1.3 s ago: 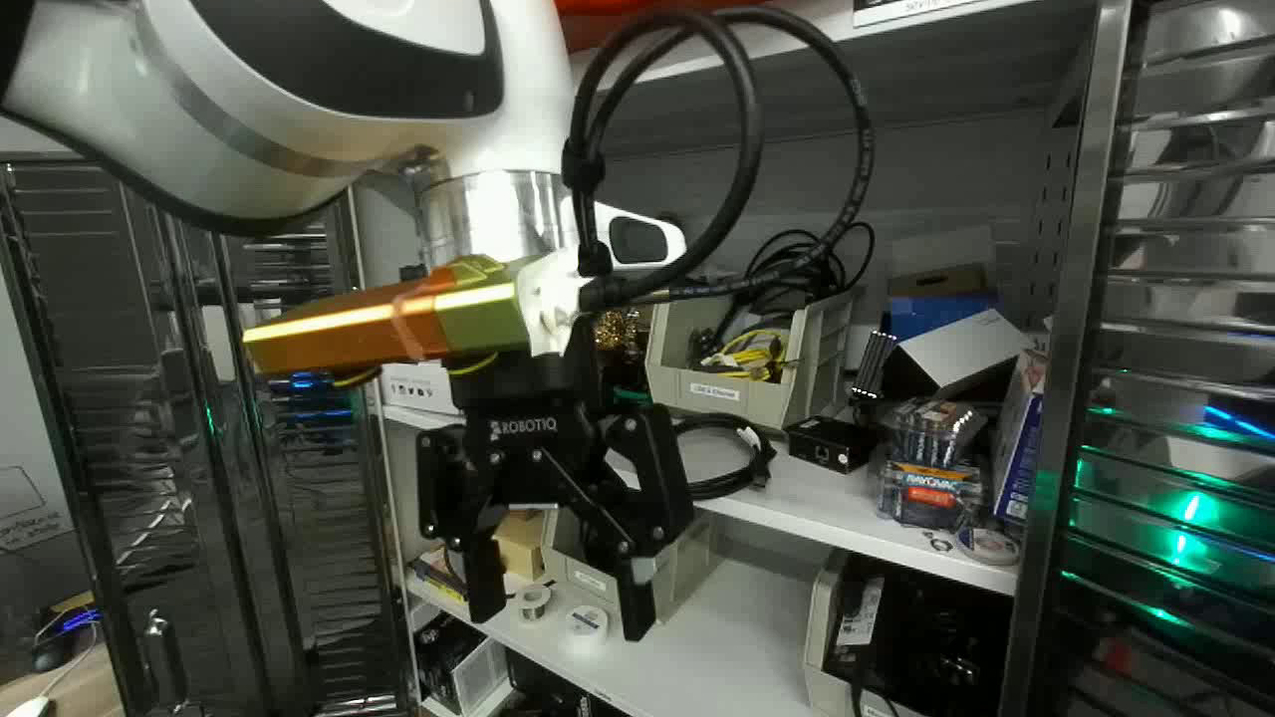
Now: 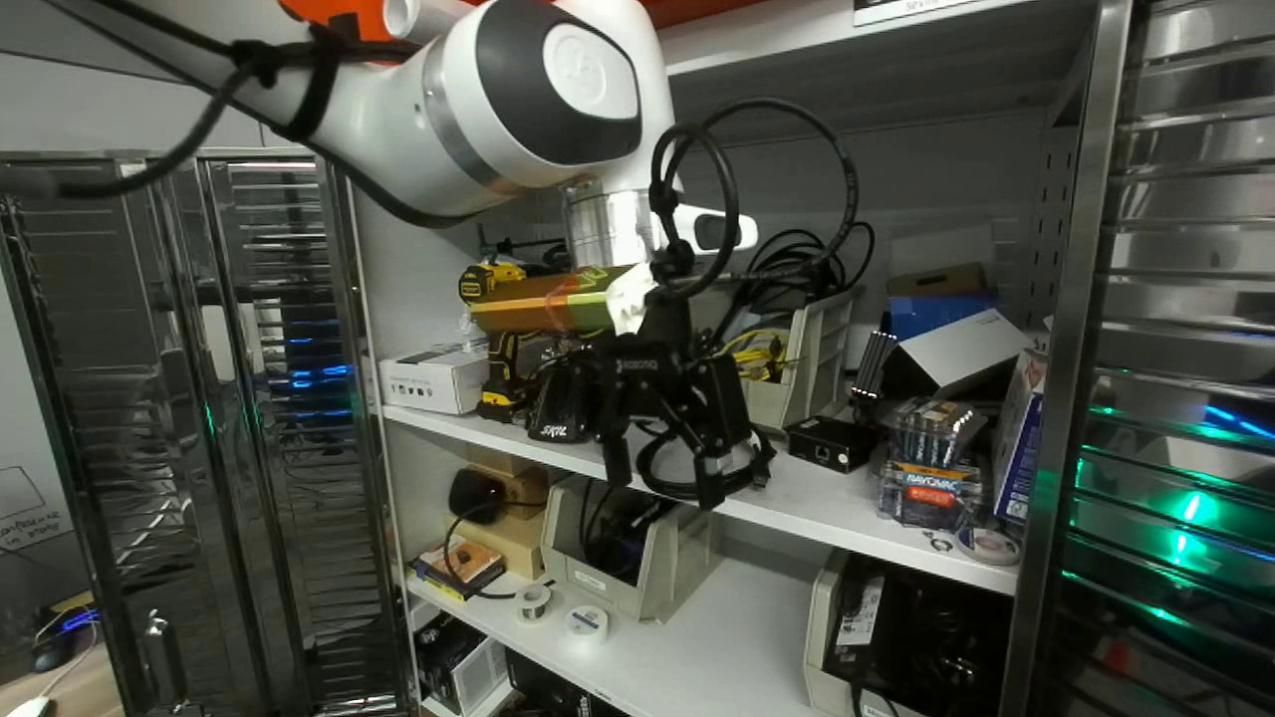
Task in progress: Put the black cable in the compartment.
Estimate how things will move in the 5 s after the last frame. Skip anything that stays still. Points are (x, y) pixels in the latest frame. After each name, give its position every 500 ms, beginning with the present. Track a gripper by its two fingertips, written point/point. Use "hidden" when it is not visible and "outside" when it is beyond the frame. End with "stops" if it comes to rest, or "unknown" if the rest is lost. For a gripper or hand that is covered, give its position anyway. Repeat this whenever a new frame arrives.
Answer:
coiled black cable: (705, 458) (705, 458) (705, 458) (705, 458) (705, 458) (694, 460) (713, 450) (722, 404) (723, 334) (728, 297) (733, 302)
gripper: (710, 510)/(623, 492) (735, 469)/(672, 451) (740, 472)/(692, 450) (742, 492)/(696, 468) (740, 503)/(702, 483) (723, 499)/(712, 494) (749, 502)/(740, 498) (755, 455)/(746, 451) (754, 375)/(746, 371) (761, 318)/(754, 315) (762, 332)/(756, 328)

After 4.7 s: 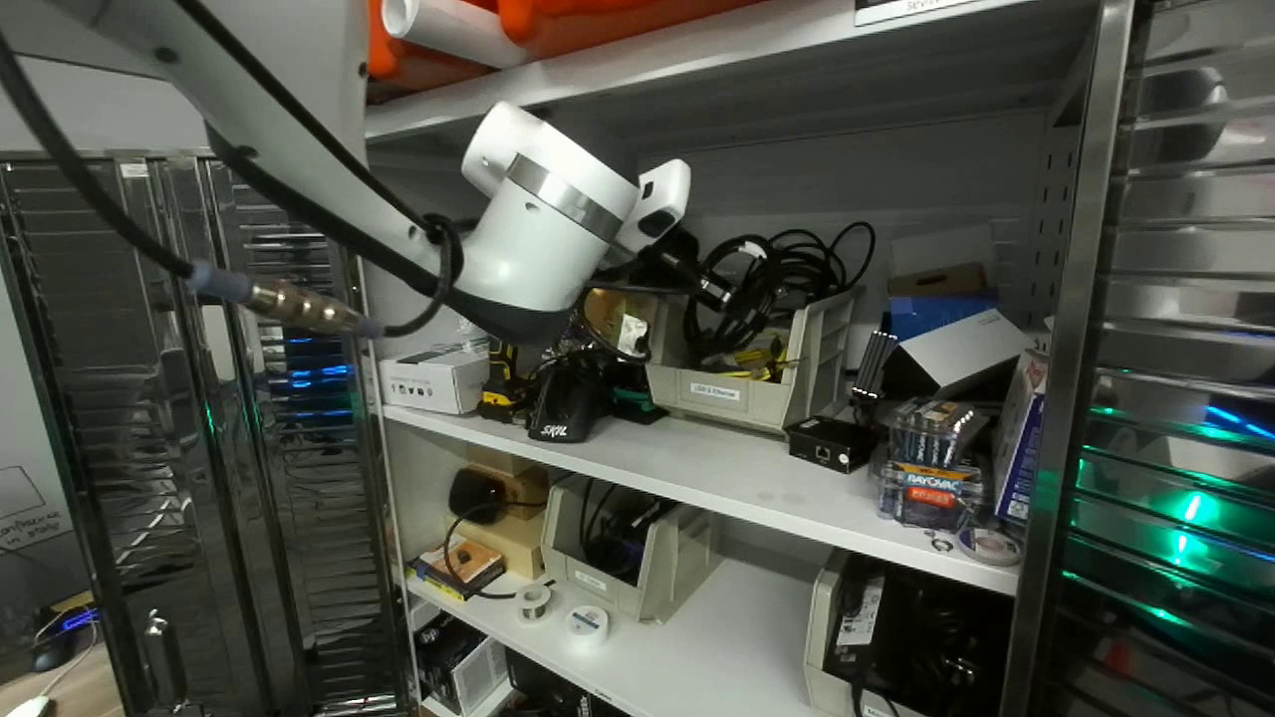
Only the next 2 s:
coiled black cable: (731, 297) (734, 306) (741, 321) stops
gripper: (762, 325)/(756, 321) (765, 328)/(759, 325) (778, 311)/(754, 302) (762, 311)/(724, 297) (702, 387)/(662, 364)

